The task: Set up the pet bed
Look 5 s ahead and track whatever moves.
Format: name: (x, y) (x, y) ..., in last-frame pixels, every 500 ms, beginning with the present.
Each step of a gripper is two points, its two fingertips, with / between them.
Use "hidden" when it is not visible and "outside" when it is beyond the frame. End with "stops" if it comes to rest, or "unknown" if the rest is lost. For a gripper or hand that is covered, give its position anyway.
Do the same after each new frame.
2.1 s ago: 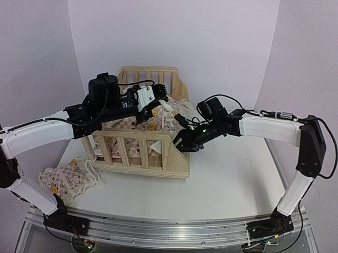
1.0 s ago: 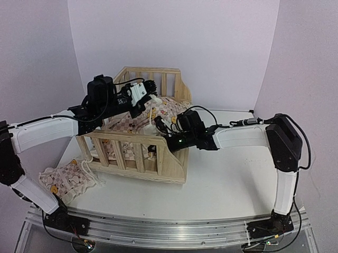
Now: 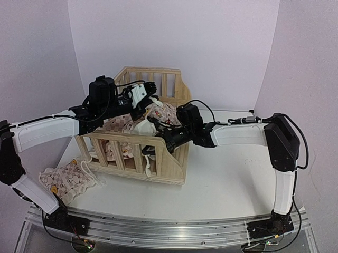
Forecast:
checkered ruffled mattress with tie cords: (140, 128) (142, 129) (144, 131) (145, 131) stops
robot's left gripper: (157, 98)/(157, 99) (158, 103)/(158, 103) (158, 109)/(158, 109) (159, 114)/(159, 114) (159, 113)/(159, 113) (161, 113)/(161, 113) (161, 112)/(161, 112) (162, 120)/(162, 120) (161, 130)/(161, 131) (152, 124)/(152, 125) (164, 144)/(164, 144)
robot's right gripper: (144, 154)/(144, 154) (153, 160)/(156, 162) (174, 144)/(181, 144) (173, 191)/(180, 183) (144, 191)/(156, 184) (142, 184)/(152, 182) (151, 180)/(151, 180) (155, 179)/(156, 179) (150, 162)/(150, 162) (162, 128)/(162, 128) (163, 117)/(163, 116)

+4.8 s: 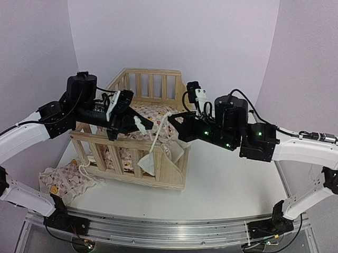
robot's left gripper: (152, 126)/(152, 126) (177, 149)/(174, 160) (170, 143)/(158, 172) (167, 138)/(155, 170) (151, 109)/(156, 123) (153, 113)/(154, 115) (151, 116)/(151, 116) (152, 113)/(152, 113) (153, 115)/(153, 115) (153, 115)/(153, 115) (146, 124)/(146, 124)
robot's right gripper: (169, 118)/(170, 118) (163, 115)/(163, 115) (162, 116)/(163, 116) (161, 117)/(161, 117) (158, 118)/(159, 118) (155, 114)/(155, 114) (164, 131)/(171, 129) (152, 186)/(163, 176) (147, 178)/(154, 172) (145, 172)/(152, 167) (150, 174)/(150, 174)

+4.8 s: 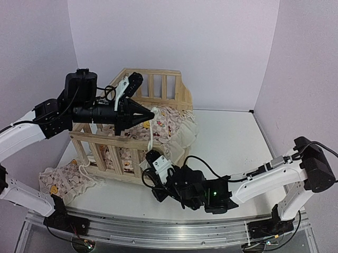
robot's left gripper: (153, 115)/(153, 115) (134, 146)/(134, 146) (135, 164)/(125, 180) (149, 135)/(150, 143) (148, 140)/(149, 145) (149, 135)/(149, 135) (148, 125)/(148, 125) (148, 128)/(148, 129) (140, 104)/(138, 124) (141, 120)/(137, 133) (142, 112)/(139, 124)
robot's right gripper: (148, 172)/(148, 172) (155, 161)/(155, 161) (159, 155)/(160, 154) (164, 144)/(164, 143) (162, 138)/(163, 138) (156, 139)/(156, 139) (145, 135)/(145, 135) (142, 130)/(143, 130) stops

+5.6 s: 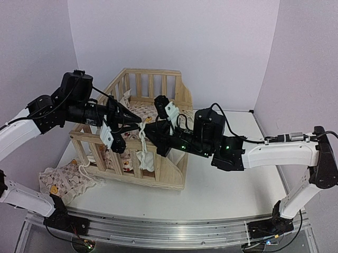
robot's left gripper: (141, 121)/(138, 126) (142, 118)/(140, 124) (140, 125)/(140, 126) (141, 126)/(141, 127) (142, 127)/(142, 127) (141, 127)/(141, 128) (142, 127)/(142, 127) (142, 125)/(142, 125) (140, 123)/(140, 123) (131, 120)/(131, 121) (124, 125)/(124, 125)
robot's right gripper: (141, 129)/(141, 129) (140, 129)/(140, 129) (140, 129)/(140, 129) (146, 135)/(153, 129) (162, 154)/(171, 146) (143, 176)/(153, 167) (142, 166)/(152, 158) (148, 161)/(156, 155) (165, 168)/(165, 168) (174, 198)/(174, 198) (177, 200)/(177, 200)

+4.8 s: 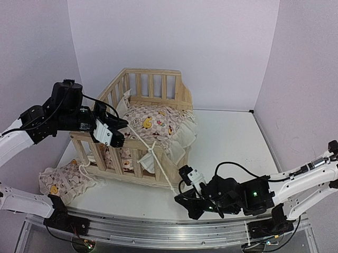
checkered ruffled mattress with tie cords: (144, 134) (144, 134) (144, 134) (144, 134) (144, 134) (144, 134) (145, 132) (145, 132) (145, 133) (144, 137) (144, 141)
robot's left gripper: (126, 123)/(126, 123) (121, 120)/(121, 120) (117, 164)/(117, 164) (121, 173)/(110, 189) (115, 93)/(118, 111) (75, 89)/(87, 89) (72, 105)/(82, 103) (94, 88)/(102, 89) (104, 91)/(112, 92) (108, 90)/(111, 91) (134, 83)/(136, 85)
robot's right gripper: (176, 200)/(176, 199) (164, 200)/(165, 199) (159, 204)/(160, 204) (161, 205)/(173, 188) (184, 99)/(199, 99) (185, 98)/(195, 97) (181, 101)/(190, 98) (191, 83)/(199, 80) (186, 99)/(191, 97) (196, 107)/(199, 106) (215, 134)/(220, 133)

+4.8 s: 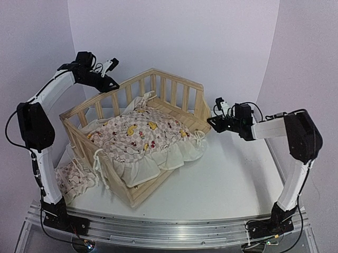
wooden pet bed frame: (136, 134) (147, 135) (157, 137) (157, 137) (157, 137) (159, 134) (164, 129) (168, 125) stops
checkered ruffled mattress with tie cords: (142, 141) (147, 142) (153, 143) (153, 143) (153, 143) (153, 142) (157, 139) (160, 137) stops
robot's left gripper: (118, 87)/(120, 88) (150, 82)/(151, 85) (156, 63)/(162, 73) (81, 82)/(88, 90) (73, 108)/(81, 112) (86, 118)/(92, 121) (103, 99)/(108, 102) (86, 83)/(90, 87) (90, 106)/(91, 113) (96, 109)/(96, 113) (93, 114)/(93, 114)
robot's right gripper: (207, 120)/(211, 119) (223, 139)/(231, 137) (226, 98)/(236, 98) (224, 94)/(235, 96) (236, 95)/(247, 99) (229, 102)/(239, 106) (238, 110)/(248, 114) (230, 85)/(238, 88) (179, 105)/(187, 104) (151, 131)/(159, 128) (117, 135)/(125, 129)

